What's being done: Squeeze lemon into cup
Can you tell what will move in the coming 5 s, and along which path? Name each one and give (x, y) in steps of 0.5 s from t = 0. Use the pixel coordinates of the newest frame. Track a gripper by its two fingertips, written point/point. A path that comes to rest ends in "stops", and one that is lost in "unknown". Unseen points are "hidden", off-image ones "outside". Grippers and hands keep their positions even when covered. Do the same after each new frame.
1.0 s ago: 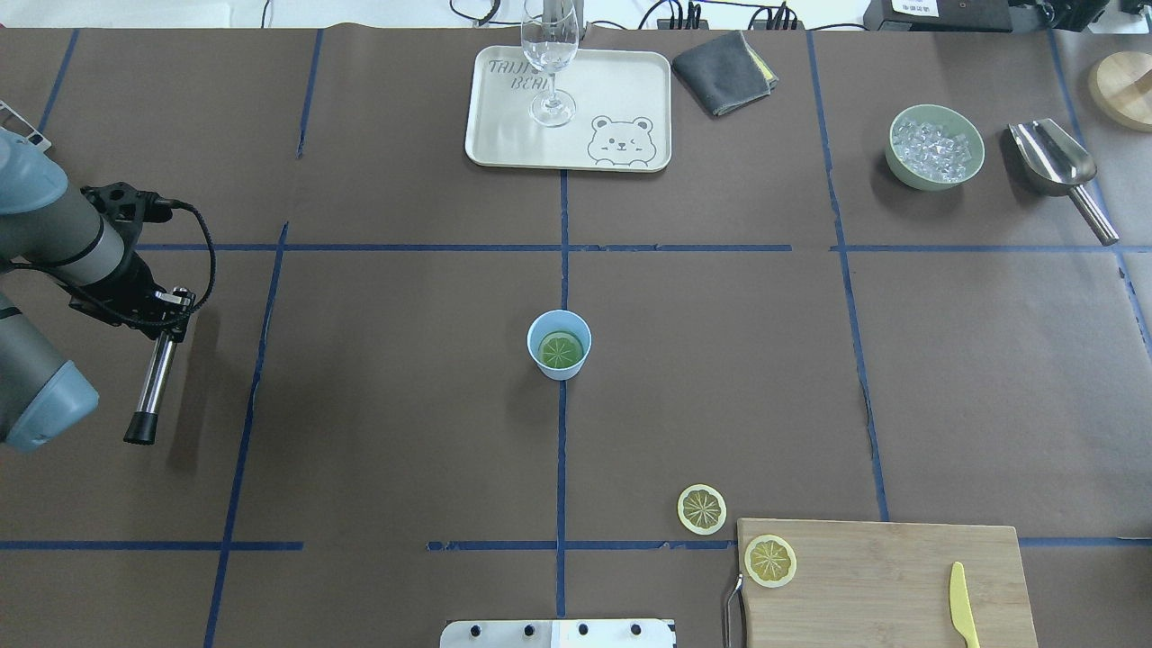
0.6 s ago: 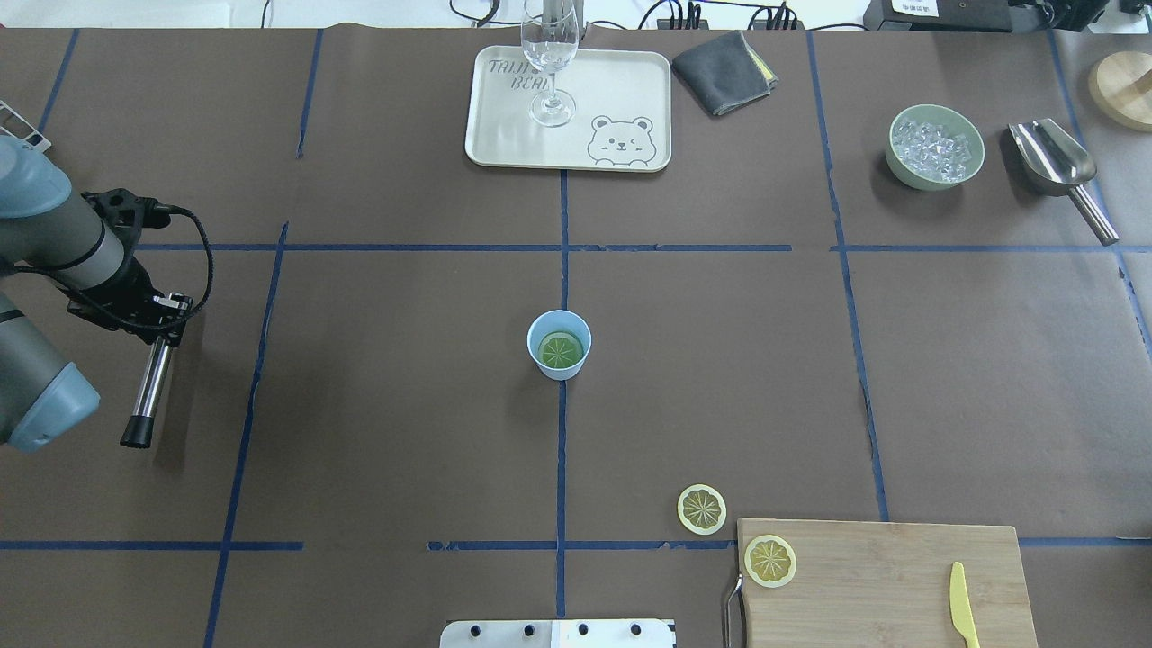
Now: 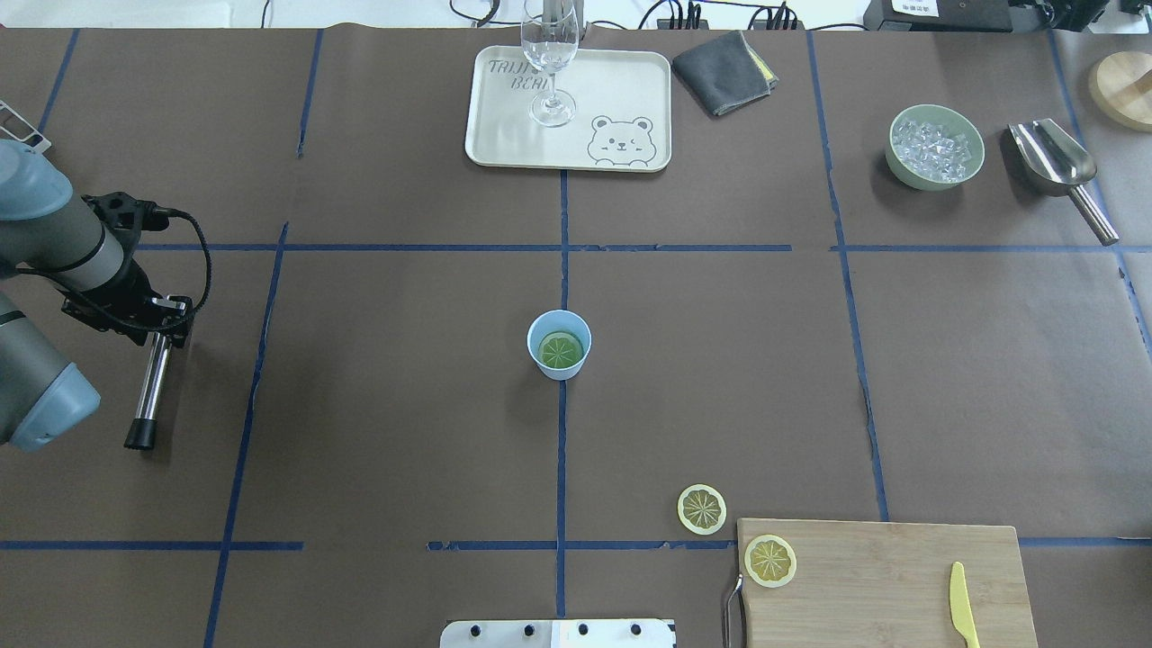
robot's left gripper: (149, 340)/(179, 342) (128, 328)/(197, 332) (84, 263)/(157, 265) outside/(34, 204) outside outside stops

